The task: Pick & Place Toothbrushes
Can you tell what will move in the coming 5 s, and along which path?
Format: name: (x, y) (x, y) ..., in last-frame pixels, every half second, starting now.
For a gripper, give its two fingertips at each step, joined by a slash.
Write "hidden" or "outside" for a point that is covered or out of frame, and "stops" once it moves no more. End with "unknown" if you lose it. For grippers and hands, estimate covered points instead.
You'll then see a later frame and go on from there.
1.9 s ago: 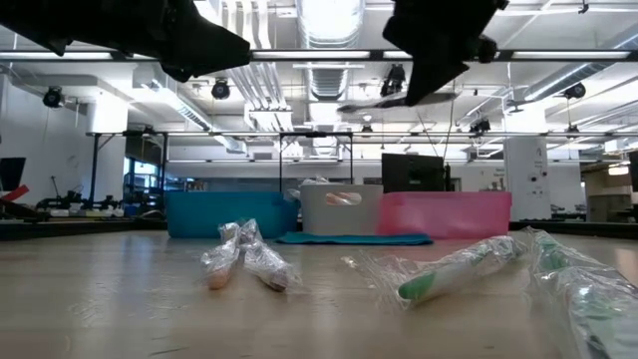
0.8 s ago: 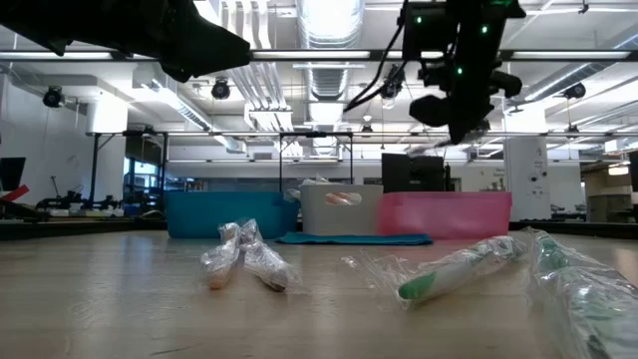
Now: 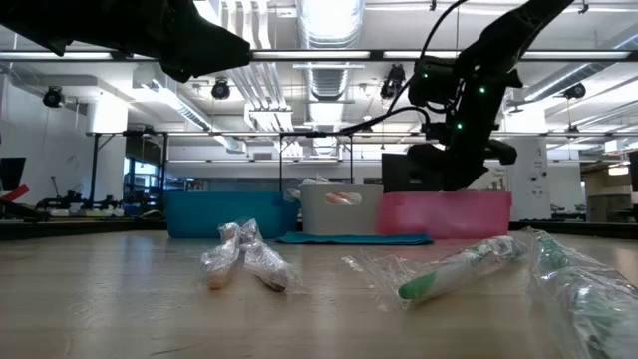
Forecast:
robot's left gripper: (247, 60)/(247, 48) (247, 60)/(247, 48) (247, 60)/(247, 48) (247, 60)/(247, 48) (247, 60)/(247, 48) (247, 60)/(247, 48) (245, 53)/(240, 38) (246, 79)/(240, 66) (291, 76)/(288, 58) (363, 120)/(380, 100) (430, 193)/(473, 187)
robot's right gripper: (448, 199)/(449, 199) (450, 207)/(451, 207) (448, 223)/(452, 222) (439, 212)/(453, 210) (429, 168)/(443, 170) (426, 124)/(432, 127) (435, 89)/(436, 90) (453, 64)/(453, 64) (453, 65)/(453, 65) (454, 69)/(454, 70) (461, 89)/(461, 89)

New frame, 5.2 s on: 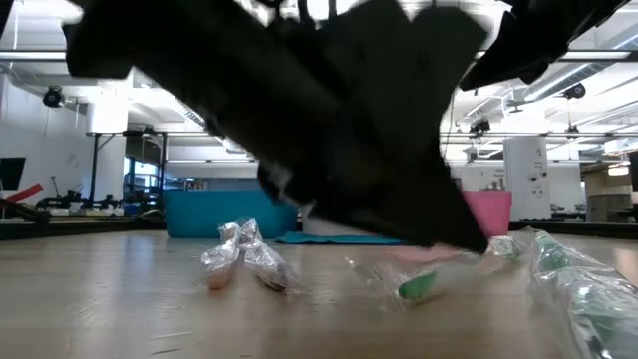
wrapped green toothbrush: (453, 270) (426, 261) (444, 252) (409, 126) (299, 50) (240, 71) (217, 133) (218, 169) hidden hidden hidden
robot's left gripper: (422, 226)/(466, 227) (398, 263)/(433, 270) (420, 254)/(429, 256) (393, 132)/(398, 132) (289, 23)/(293, 23) (235, 73)/(238, 72) (215, 129)/(218, 129) (219, 166)/(222, 165) (221, 205)/(225, 204) (222, 208)/(232, 207) (232, 183)/(247, 177)

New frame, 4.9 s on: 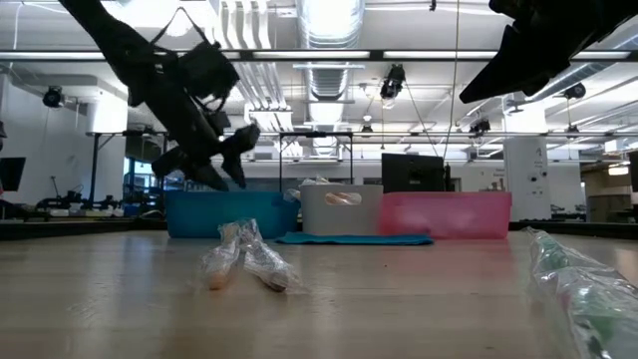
wrapped orange toothbrush: (222, 257) (222, 257) (222, 257) (222, 257) (222, 257) (222, 257) (217, 258) (209, 253) (190, 229) (171, 205) (222, 177)
robot's left gripper: (226, 190)/(242, 186) (248, 162)/(261, 151) (241, 149)/(252, 133) (226, 118)/(228, 100) (231, 164)/(179, 174) (231, 203)/(176, 221) (240, 214)/(190, 230) (232, 266)/(180, 283) (139, 268)/(114, 271) (120, 247)/(111, 249) (234, 166)/(229, 169)

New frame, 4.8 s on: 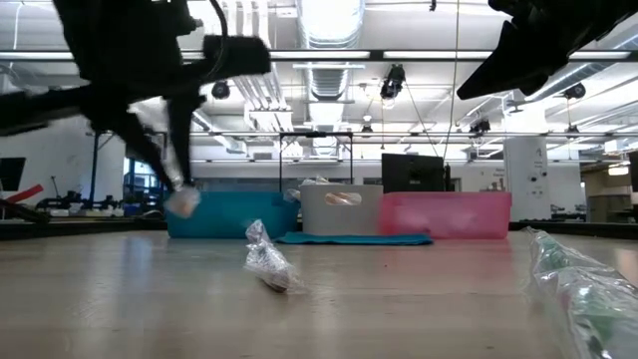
wrapped orange toothbrush: (178, 185) (286, 164) (326, 143) (327, 146) (333, 165) (332, 174) (331, 184) (330, 192) stops
robot's left gripper: (181, 192)/(173, 195) (277, 155)/(273, 157) (331, 144)/(329, 146) (338, 147)/(336, 149) (341, 163)/(340, 165) (340, 187)/(338, 189) (345, 178)/(336, 187) (332, 181)/(318, 190) (337, 124)/(323, 136) (312, 112)/(296, 121) (284, 126)/(257, 137)
robot's right gripper: (458, 97)/(458, 97) (458, 97)/(458, 97) (457, 96)/(457, 96) (448, 86)/(448, 86) (452, 79)/(452, 79) (451, 85)/(451, 85) stops

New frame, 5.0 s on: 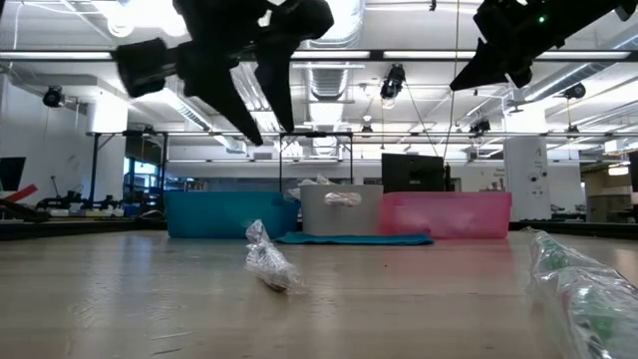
wrapped green toothbrush: (580, 293) (580, 293) (580, 293) (580, 293) (580, 293) (589, 295) (528, 297) (463, 208) (429, 118) (397, 73) (361, 49)
robot's left gripper: (284, 126)/(257, 137) (266, 129)/(241, 139) (216, 132)/(196, 136) (188, 129)/(178, 131) (199, 109)/(192, 109) (201, 108)/(195, 107) (201, 108)/(195, 107) (208, 102)/(202, 101) (234, 76)/(232, 71) (252, 87)/(252, 76) (268, 73)/(268, 50)
robot's right gripper: (451, 90)/(451, 90) (451, 59)/(451, 59) (473, 56)/(472, 56) (495, 140)/(455, 137) (587, 217)/(493, 207) (602, 262)/(528, 249) (625, 279)/(606, 276) (634, 224)/(627, 224) (516, 127)/(513, 127) (460, 104)/(459, 104) (410, 44)/(409, 43)

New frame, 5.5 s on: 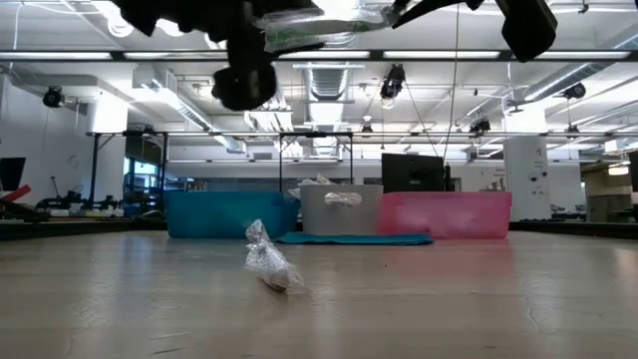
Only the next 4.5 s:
wrapped green toothbrush: (325, 25) (324, 19) (327, 18) (329, 20) (330, 28) (321, 65) (286, 120) (251, 155) (233, 180) (228, 193)
robot's left gripper: (312, 46)/(312, 18) (340, 42)/outside (332, 45)/(333, 3) (332, 30)/(332, 21) (336, 34)/(336, 27) (322, 81)/(323, 77) (283, 136)/(285, 134) (242, 166)/(245, 165) (226, 193)/(229, 192) (222, 203)/(226, 202)
robot's right gripper: (393, 22)/(392, 21) (393, 17)/(393, 16) (394, 11)/(394, 10) (396, 13)/(392, 8) (417, 12)/outside (457, 24)/(451, 0) (492, 66)/(493, 59) (518, 102)/(523, 98) stops

